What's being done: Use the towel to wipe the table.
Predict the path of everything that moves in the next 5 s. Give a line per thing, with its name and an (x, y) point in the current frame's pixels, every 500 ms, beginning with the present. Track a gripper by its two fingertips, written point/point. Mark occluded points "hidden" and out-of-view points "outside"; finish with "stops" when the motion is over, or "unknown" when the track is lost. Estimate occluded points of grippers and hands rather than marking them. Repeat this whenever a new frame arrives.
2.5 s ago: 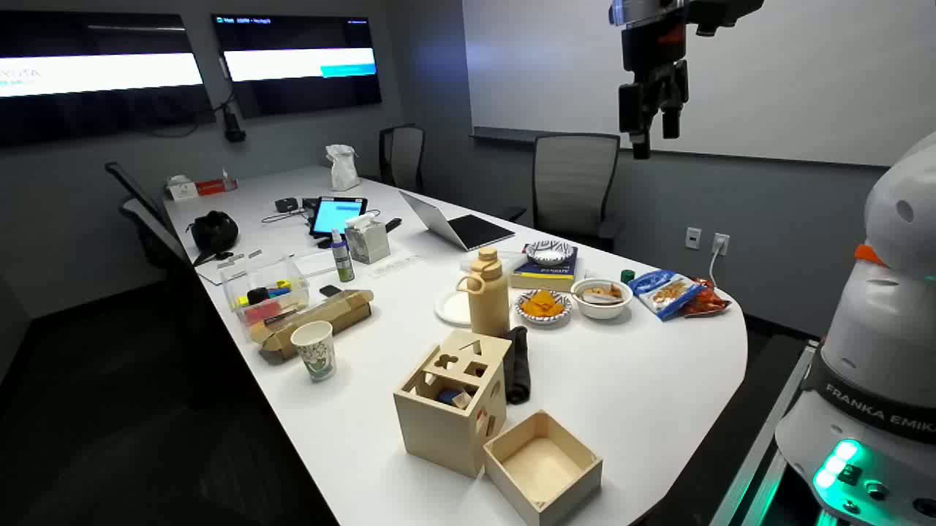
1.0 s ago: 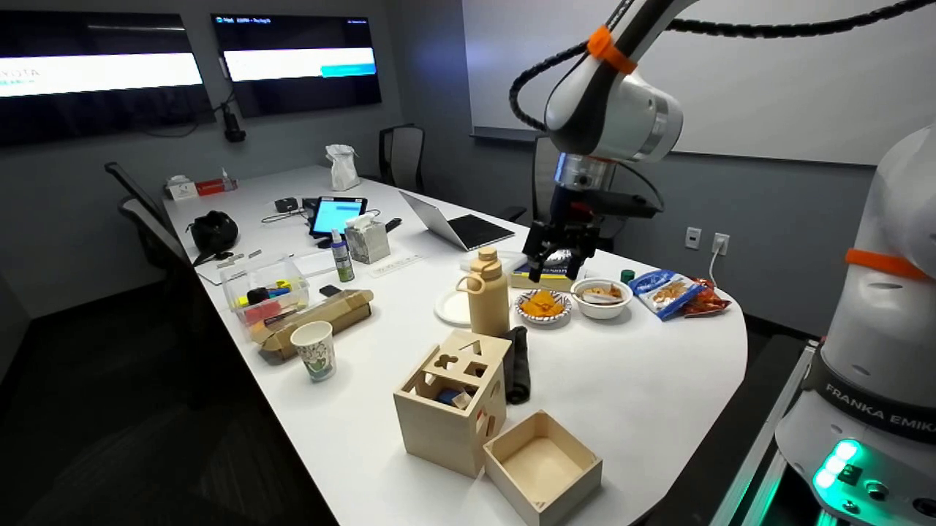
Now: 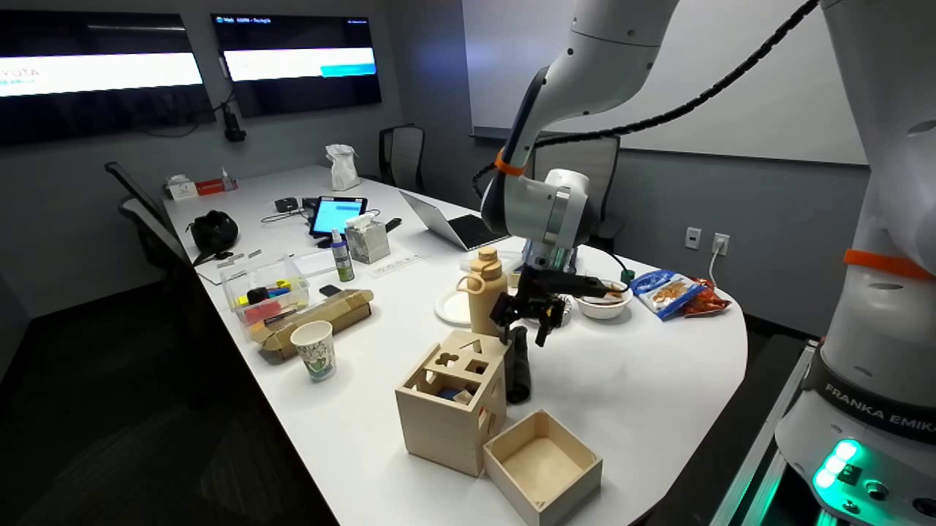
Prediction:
dark gray towel: (512, 364) (512, 364) (512, 364) (512, 364) (512, 364) (512, 364) (512, 364) (512, 364) (519, 365) (539, 367) (568, 358)
wooden shape sorter box: (453, 400) (459, 396) (465, 400) (470, 405) stops
shallow wooden tray: (541, 469) (551, 469) (561, 471) (571, 473) stops
gripper: (537, 345)/(503, 346) (530, 350)/(496, 349) (516, 346)/(484, 343) (515, 341)/(483, 336) (538, 339)/(504, 331) (539, 343)/(505, 336) (531, 352)/(497, 347) (518, 358)/(498, 356) (510, 359)/(508, 359) (533, 363)/(531, 363) (590, 348)/(589, 348)

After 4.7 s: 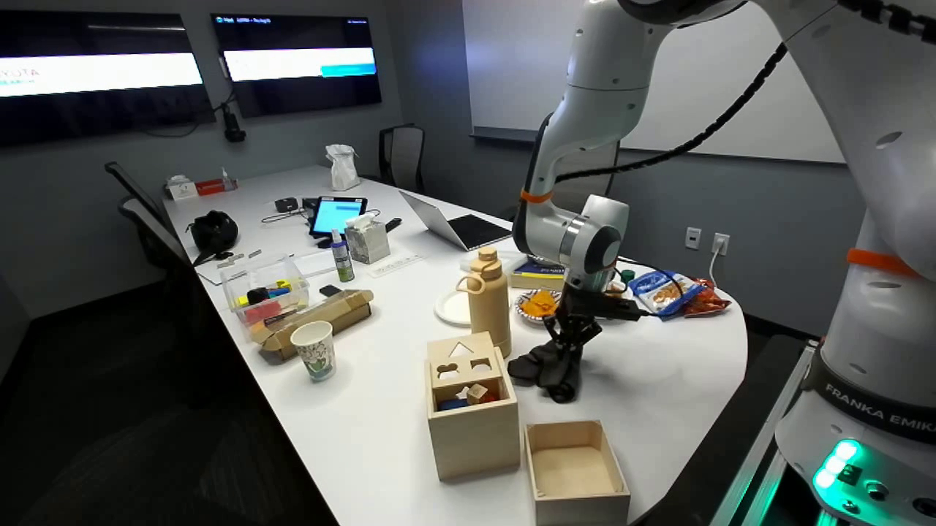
dark gray towel: (548, 368) (585, 349) (595, 351) (603, 354) (611, 357) (584, 351) (582, 366) (622, 359) (619, 340) (629, 358) (658, 362)
gripper: (562, 358)/(561, 358) (597, 336)/(596, 336) (570, 335)/(568, 335) (597, 358)/(596, 358) (621, 341)/(619, 341) (587, 334)/(585, 333) (592, 359)/(591, 359) (644, 350)/(643, 350) (629, 331)/(628, 331) (622, 349)/(620, 349) (688, 359)/(686, 358)

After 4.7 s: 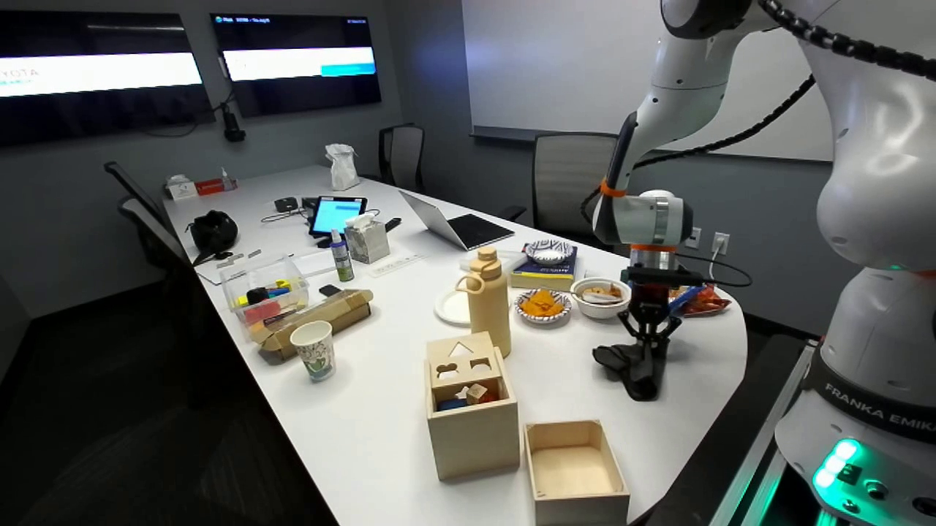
dark gray towel: (633, 367) (680, 357) (649, 364) (667, 391) (663, 389) (624, 409) (646, 418) (655, 392) (601, 378) (577, 395) (604, 374)
gripper: (648, 359)/(647, 359) (705, 350)/(703, 350) (660, 354)/(659, 354) (680, 379)/(678, 379) (678, 373)/(676, 373) (630, 389)/(628, 389) (652, 403)/(651, 403) (663, 375)/(661, 375) (605, 364)/(604, 364) (586, 381)/(585, 382) (614, 360)/(612, 360)

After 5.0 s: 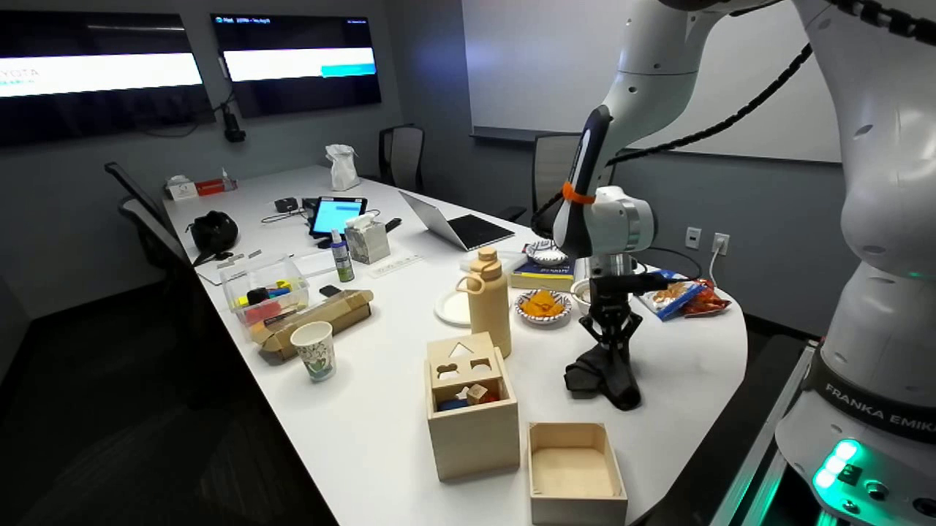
dark gray towel: (604, 374) (569, 361) (563, 373) (575, 380) (546, 365) (523, 365) (509, 370) stops
gripper: (614, 360)/(612, 360) (581, 338)/(579, 338) (560, 362)/(559, 362) (588, 366)/(586, 366) (556, 344)/(555, 343) (527, 351)/(526, 350) (515, 352)/(513, 351) (499, 358)/(498, 358) (503, 362)/(491, 355) (518, 362)/(490, 344) (531, 354)/(501, 335)

